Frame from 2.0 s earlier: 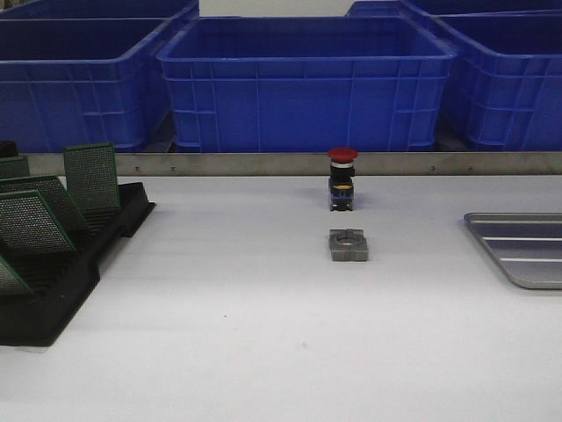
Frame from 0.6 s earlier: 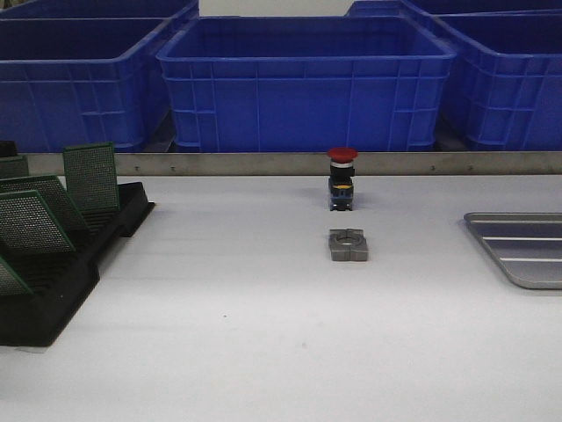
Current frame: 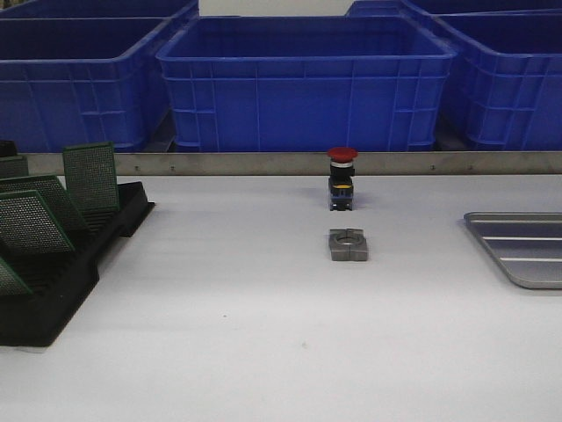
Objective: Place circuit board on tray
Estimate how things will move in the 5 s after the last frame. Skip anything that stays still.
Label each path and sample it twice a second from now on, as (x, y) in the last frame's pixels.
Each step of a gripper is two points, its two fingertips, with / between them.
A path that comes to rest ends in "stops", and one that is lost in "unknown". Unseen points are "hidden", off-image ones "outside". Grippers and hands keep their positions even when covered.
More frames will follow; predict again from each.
green perforated circuit board: hidden hidden hidden hidden hidden (7, 21) (71, 11) (176, 48) (198, 147) stops
robot's left gripper: outside outside outside outside outside outside outside (153, 17)/(153, 17) (184, 128)/(184, 128) stops

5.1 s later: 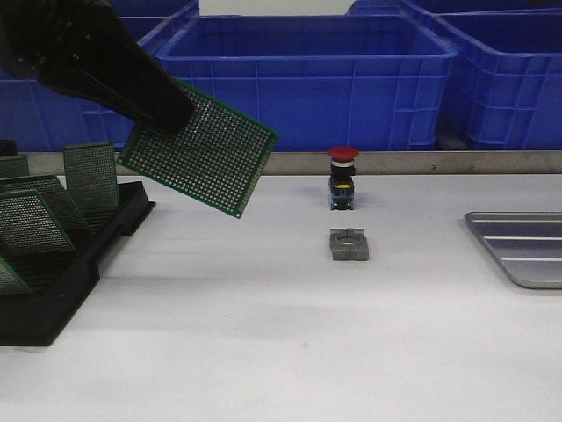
green perforated circuit board: (198, 147) (198, 147) (198, 147) (201, 147) (213, 145) (350, 168) (487, 191) (519, 225) (517, 243) stops
robot's left gripper: (184, 127)/(184, 127) (184, 127)/(184, 127) (184, 127)/(184, 127) (184, 128)/(184, 128) (183, 130)/(186, 126) (183, 129)/(187, 125) (183, 129)/(187, 125) (183, 130)/(186, 126) (180, 110)/(187, 104) (69, 24)/(77, 40) (75, 100)/(79, 123)
robot's right gripper: outside (326, 94)/(350, 90) (230, 121)/(251, 123) (211, 145)/(218, 145) (231, 143)/(231, 143) (422, 170)/(422, 170) (525, 180)/(526, 180) (519, 215)/(539, 223) (506, 210)/(557, 228) (508, 208)/(559, 225) (510, 208)/(560, 223)

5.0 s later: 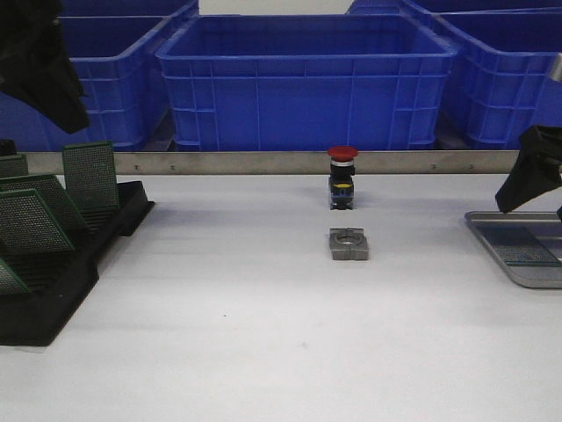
green perforated circuit board: (91, 178) (91, 178) (91, 178) (103, 145) (149, 72) (214, 60) (275, 98) (313, 109) (328, 111) (356, 129) (426, 173)
robot's left gripper: (75, 100)/(79, 123) (97, 128)/(99, 150) (98, 156)/(99, 170) (93, 150)/(93, 151) (147, 49)/(147, 49) (212, 38)/(213, 39) (276, 94)/(276, 94) (333, 89)/(333, 89) (332, 91)/(333, 92) (296, 84)/(303, 97) (259, 82)/(267, 92)
robot's right gripper: (510, 208)/(560, 223) (509, 208)/(560, 224) (509, 208)/(559, 224) (509, 208)/(559, 224) (498, 211)/(546, 227) (379, 227)/(413, 223) (329, 156)/(356, 143) (315, 131)/(339, 115) (324, 121)/(325, 121) (361, 112)/(362, 112) (534, 131)/(535, 131)

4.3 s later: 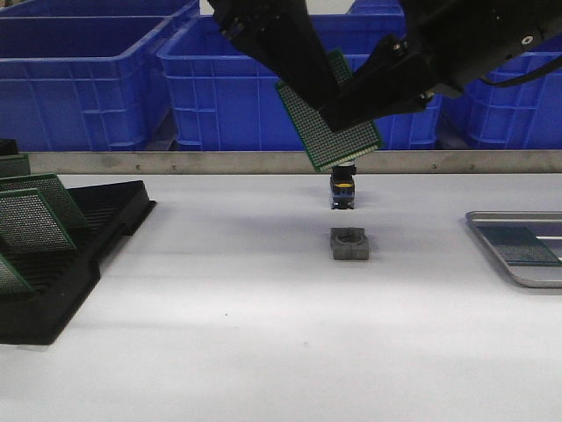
green perforated circuit board: (328, 111) (398, 155) (468, 200) (537, 244) stops
robot's left gripper: (327, 87)/(335, 96) (259, 82)/(267, 92) (259, 81)/(267, 91) (257, 79)/(267, 88) outside outside outside outside outside outside outside
robot's right gripper: (327, 119)/(327, 118) (467, 101)/(468, 101) (560, 186)/outside (551, 188)/outside outside outside outside outside outside stops

